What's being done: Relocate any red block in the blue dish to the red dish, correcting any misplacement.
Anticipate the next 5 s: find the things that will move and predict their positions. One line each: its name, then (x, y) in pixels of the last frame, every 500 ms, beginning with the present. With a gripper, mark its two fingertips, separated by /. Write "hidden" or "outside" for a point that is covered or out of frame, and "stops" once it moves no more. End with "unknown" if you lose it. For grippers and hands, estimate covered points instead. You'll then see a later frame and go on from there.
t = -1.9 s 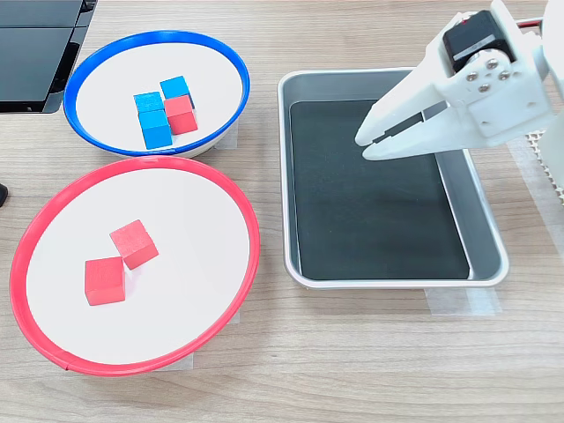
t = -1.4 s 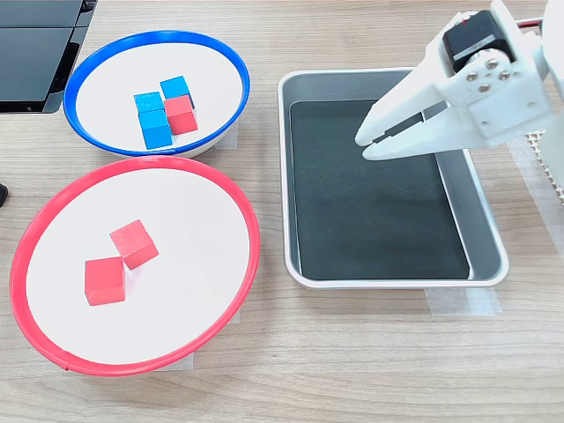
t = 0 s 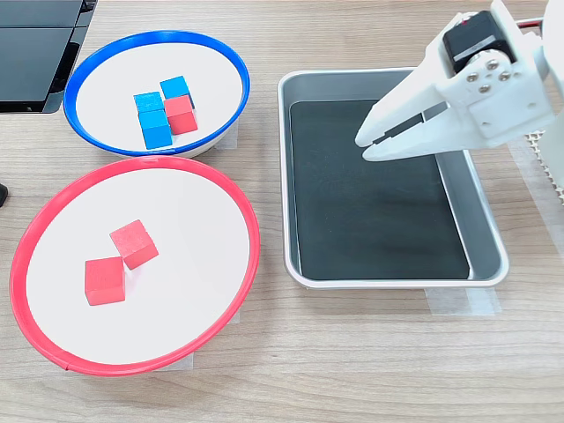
blue block: (177, 93) (177, 93) (177, 93) (177, 93) (177, 93) (177, 93) (177, 93) (177, 93) (177, 93) (175, 93) (165, 94)
gripper: (368, 146)/(368, 146) (370, 142)/(370, 142) outside (206, 51)/(206, 51) (218, 81)/(214, 87) (195, 93)/(187, 110) (206, 111)/(197, 132) (197, 101)/(189, 122) (199, 101)/(190, 122) (194, 102)/(185, 124) (179, 107)/(170, 127)

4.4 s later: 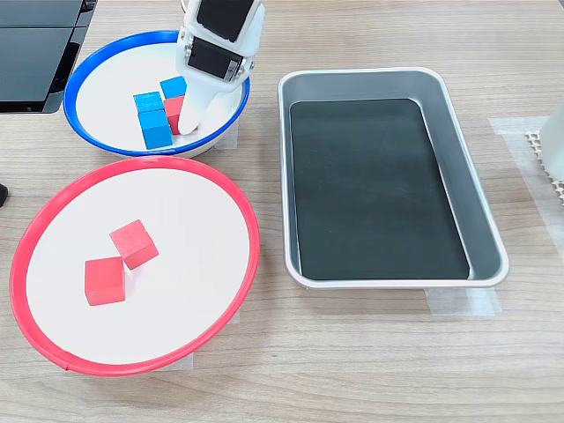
red block: (181, 115) (180, 112) (179, 110) (181, 112) (170, 102) (167, 129) (175, 189) (171, 235) (171, 269) (165, 280) (164, 280)
blue block: (177, 93) (167, 94) (157, 94) (157, 93) hidden hidden hidden (157, 93) (157, 93) (157, 93) hidden
blue block: (150, 109) (142, 111) (135, 112) (135, 112) (135, 112) hidden hidden (135, 112) stops
gripper: (197, 103)/(188, 124) (179, 107)/(170, 128) (180, 107)/(175, 118) (186, 112)/(185, 114) (180, 111)/(180, 112) (142, 81)/(141, 82) (180, 185)/(179, 186) (181, 233)/(180, 234) (186, 266)/(184, 268) (170, 263)/(150, 284) (142, 168)/(136, 170)

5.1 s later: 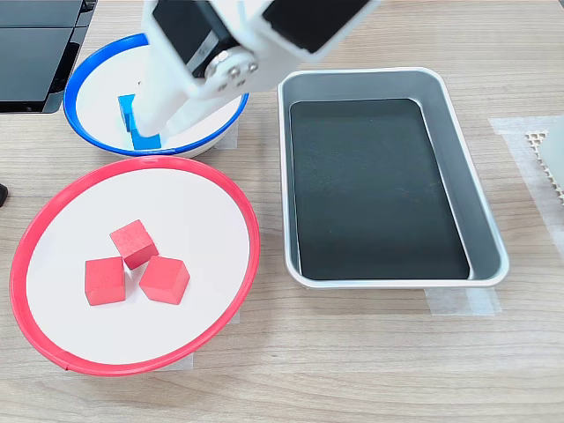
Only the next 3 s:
gripper: (157, 140)/(155, 140) (298, 93)/(298, 93) (363, 129)/(363, 129) (368, 140)/(367, 140) stops

